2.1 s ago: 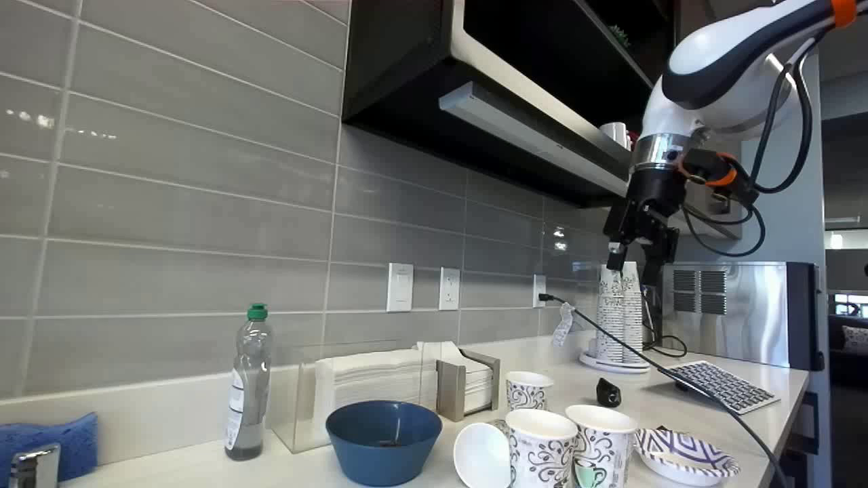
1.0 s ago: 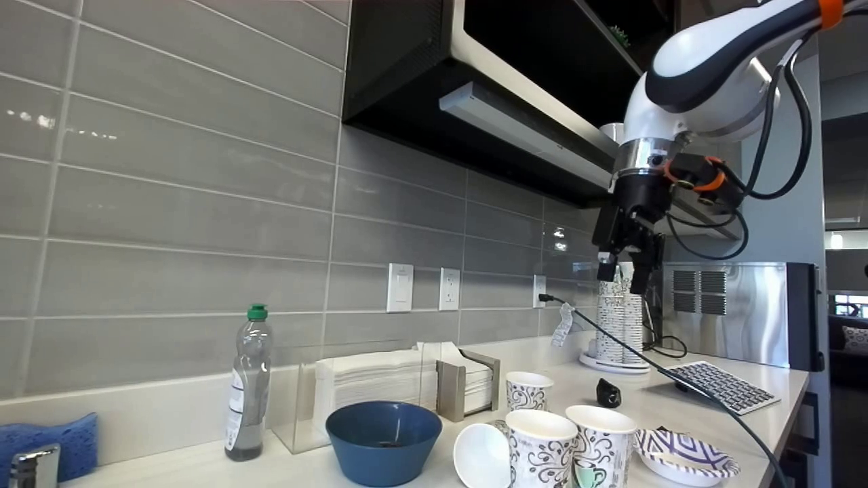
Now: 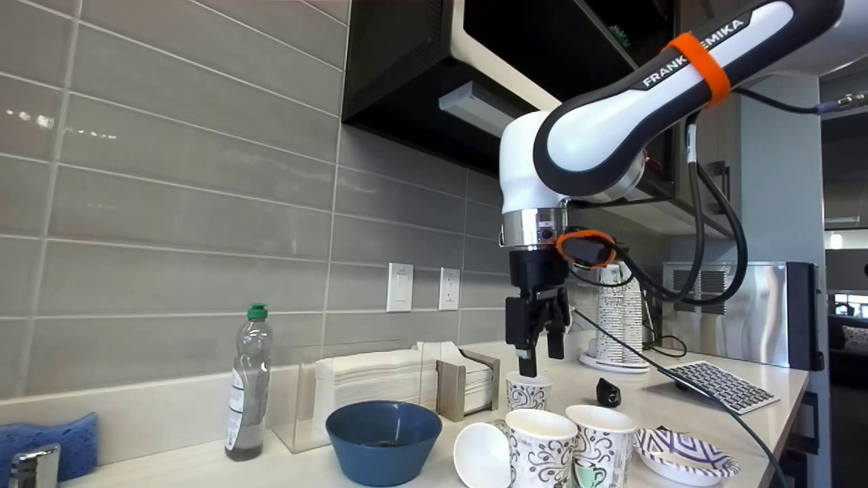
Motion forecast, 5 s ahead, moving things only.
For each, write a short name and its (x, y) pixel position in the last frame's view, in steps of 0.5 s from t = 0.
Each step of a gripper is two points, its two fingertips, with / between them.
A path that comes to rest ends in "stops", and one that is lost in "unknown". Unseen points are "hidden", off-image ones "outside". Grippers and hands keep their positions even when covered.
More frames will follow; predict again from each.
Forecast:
patterned paper cup: (492, 453) (492, 453) (492, 453) (492, 453) (492, 453) (492, 453) (492, 453) (492, 453) (492, 453) (495, 451) (494, 432)
gripper: (557, 358)/(530, 375) (552, 356)/(525, 373) (526, 365)/(499, 387) (497, 384)/(471, 414) (488, 393)/(463, 426) (500, 375)/(478, 406) (506, 381)/(488, 414) (510, 390)/(493, 422) (508, 398)/(491, 431) (505, 413)/(495, 432) (501, 409)/(500, 411)

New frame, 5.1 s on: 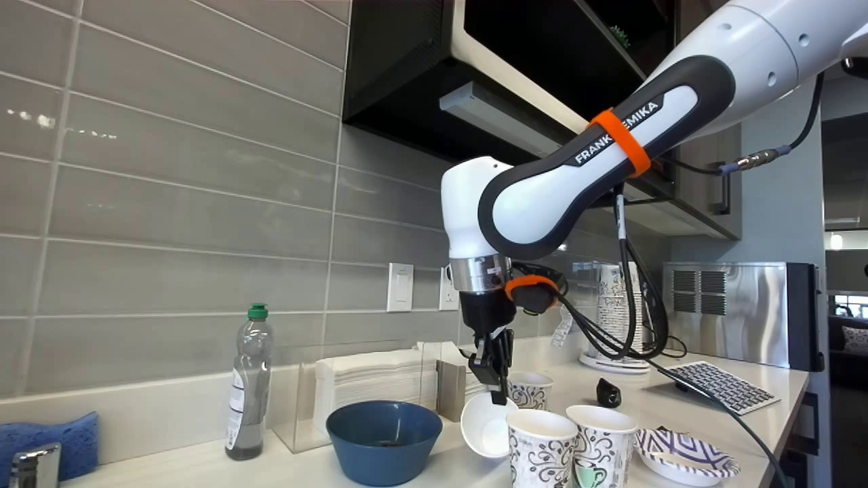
patterned paper cup: (494, 426) (496, 409) (486, 411) (483, 420) (477, 419) (477, 419) (486, 421) (491, 420) (495, 419) stops
gripper: (502, 400)/(501, 402) (509, 381)/(508, 382) (502, 382)/(500, 383) (504, 392)/(503, 392) (498, 391)/(496, 391) (499, 391)/(497, 391) (512, 396)/(510, 395) (518, 396)/(516, 396) (521, 393)/(519, 392) stops

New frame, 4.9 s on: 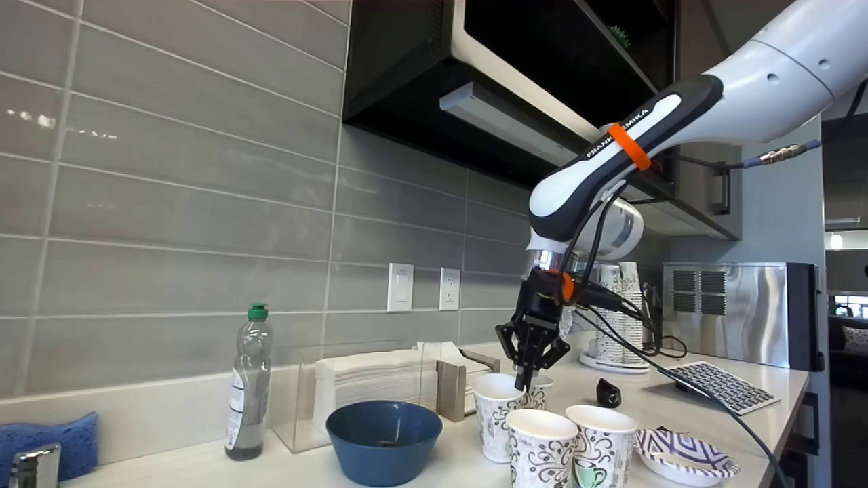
gripper: (524, 391)/(522, 391) (523, 390)/(521, 390) (526, 393)/(517, 391) (538, 393)/(506, 386) (526, 393)/(517, 391) (522, 392)/(521, 392) (522, 392)/(521, 392) (520, 391)/(518, 391) (526, 392)/(515, 390) (540, 390)/(505, 382) (547, 378)/(502, 369)

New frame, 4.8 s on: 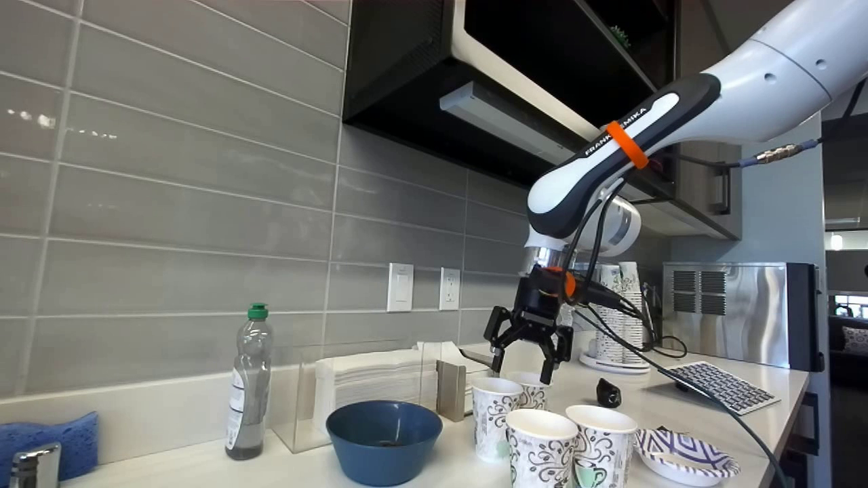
patterned paper cup: (599, 454) (599, 454) (599, 454) (599, 454) (599, 454) (599, 454) (599, 453) (597, 450) (595, 446) (600, 437) (612, 420)
gripper: (545, 384)/(499, 373) (559, 366)/(514, 362) (584, 363)/(541, 369) (610, 384)/(566, 394) (628, 396)/(583, 405) (639, 406)/(592, 412) (637, 415)/(588, 420) (630, 426)/(597, 428) (618, 428)/(613, 428) (624, 407)/(622, 407) (632, 390)/(630, 390)

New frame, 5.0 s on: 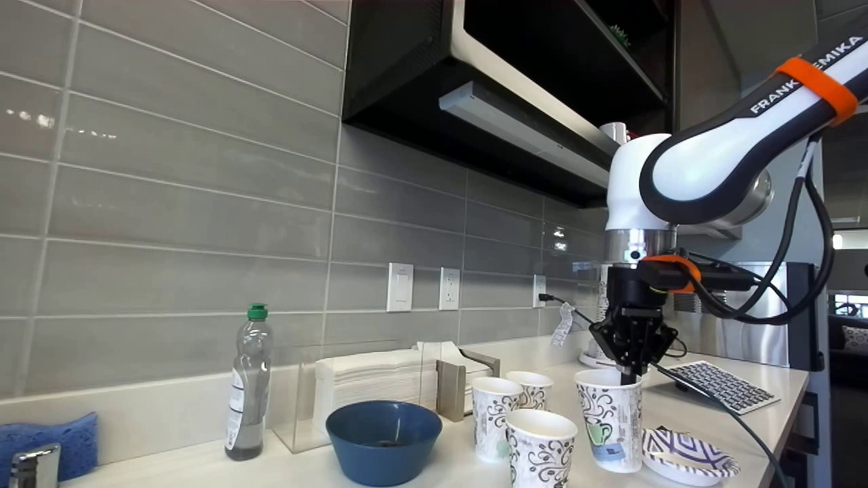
patterned paper cup: (612, 420) (596, 387) (578, 351) (562, 348) (547, 345) (535, 344) (527, 345) stops
gripper: (632, 390)/(630, 390) (617, 359)/(616, 359) (599, 327)/(598, 327) (584, 320)/(583, 320) (566, 322)/(565, 322) (554, 324)/(553, 324) (547, 327)/(545, 327) (543, 328)/(542, 328) (542, 330)/(541, 330) (550, 331)/(533, 329) (563, 320)/(528, 315)

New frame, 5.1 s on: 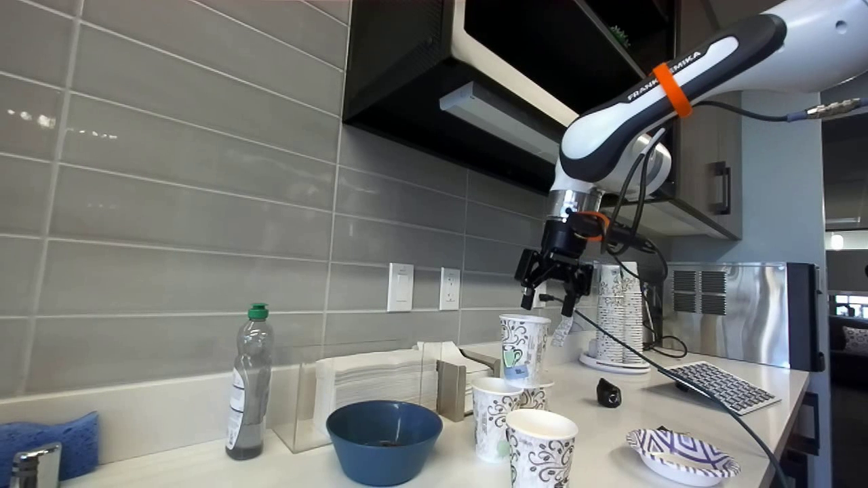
patterned paper cup: (541, 460) (541, 460) (541, 460) (541, 460) (541, 460) (541, 460) (541, 460) (549, 461) (553, 453) (553, 413) (562, 348)
gripper: (566, 317)/(529, 311) (580, 310)/(542, 302) (567, 342)/(535, 338) (584, 384)/(555, 387) (597, 414)/(568, 420) (604, 424)/(571, 430) (599, 424)/(565, 429) (589, 437)/(573, 439) (576, 431)/(575, 431) (572, 386)/(571, 386) (585, 296)/(584, 296)

